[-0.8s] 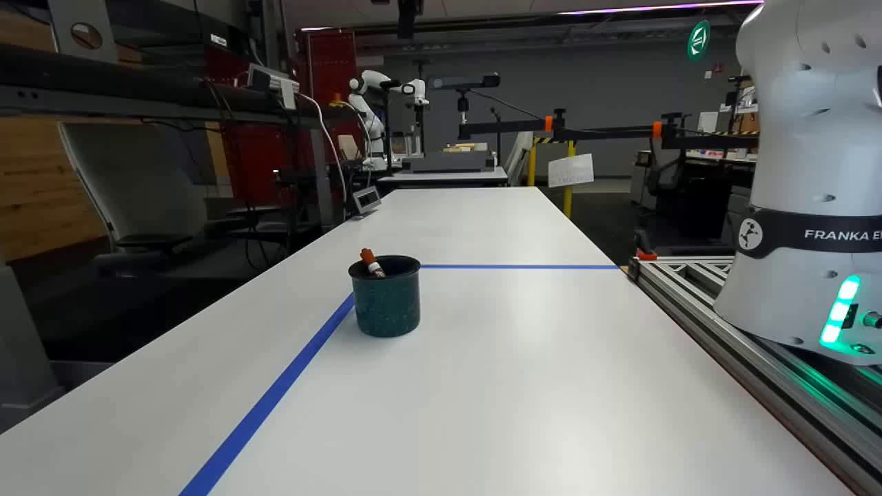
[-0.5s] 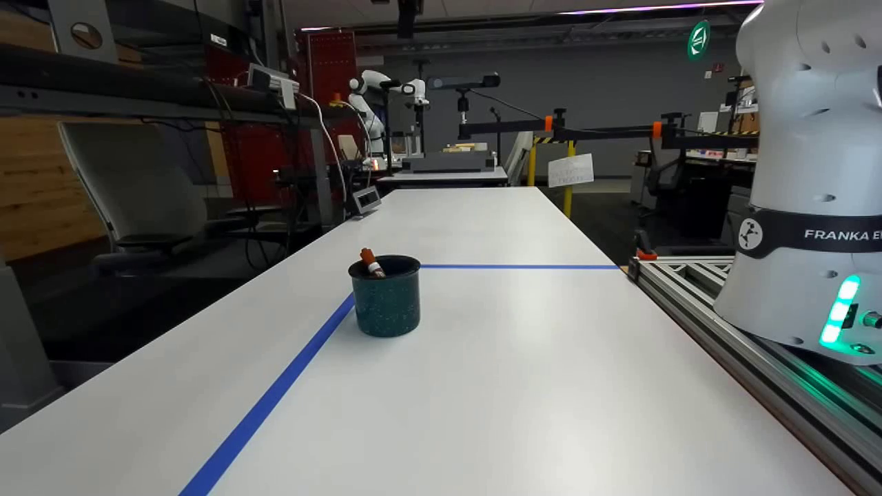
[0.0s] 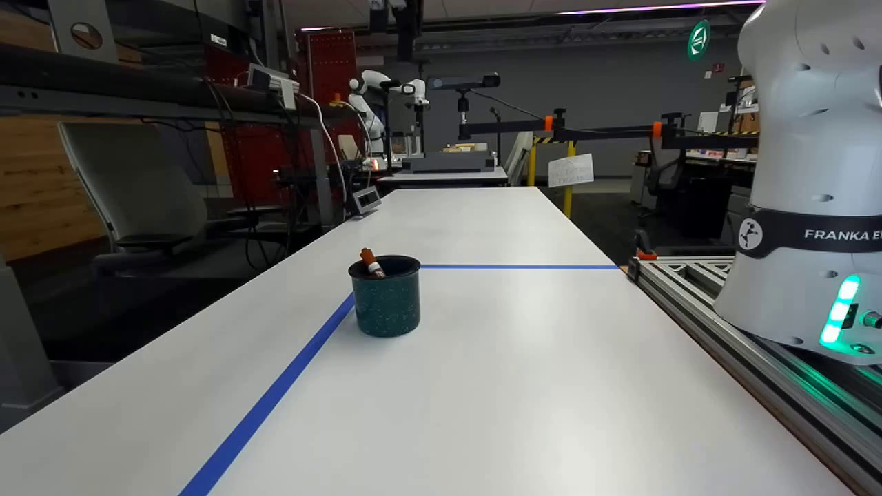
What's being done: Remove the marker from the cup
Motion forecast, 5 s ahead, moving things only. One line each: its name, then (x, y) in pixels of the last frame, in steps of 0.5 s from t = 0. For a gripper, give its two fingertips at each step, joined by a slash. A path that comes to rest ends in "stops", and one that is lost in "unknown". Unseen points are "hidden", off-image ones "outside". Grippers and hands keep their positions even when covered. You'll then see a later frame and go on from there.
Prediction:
brown Expo marker: (384, 285) (384, 285) (384, 285) (384, 285) (384, 285) (384, 285) (384, 285) (384, 285) (384, 285) (389, 279) (399, 225)
gripper: (404, 64)/(381, 38) (406, 114)/(379, 101) (407, 154)/(374, 150) (415, 187)/(379, 192) (413, 210)/(377, 218) (396, 230)/(369, 238) (385, 241)/(359, 248) (376, 248)/(357, 254) (371, 254)/(362, 257) (375, 250)/(367, 253) (389, 194)/(381, 195)

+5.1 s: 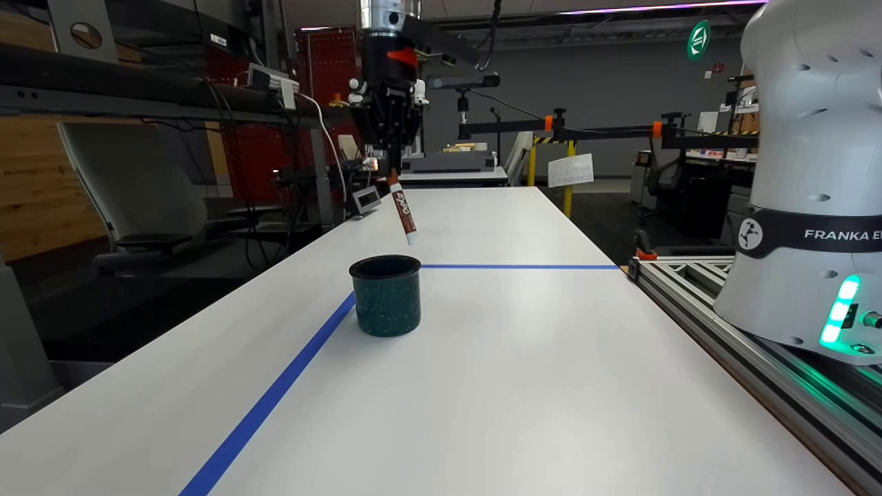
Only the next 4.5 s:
brown Expo marker: (402, 208) (439, 204) (468, 246) (481, 270) (464, 280) (450, 284) (446, 290) stops
gripper: (393, 177)/(386, 178) (426, 173)/(420, 175) (453, 225)/(449, 229) (461, 256)/(458, 260) (442, 270)/(439, 274) (421, 279)/(419, 283) (415, 262)/(409, 271) (418, 205)/(404, 215) (441, 168)/(432, 176) (445, 160)/(437, 167)

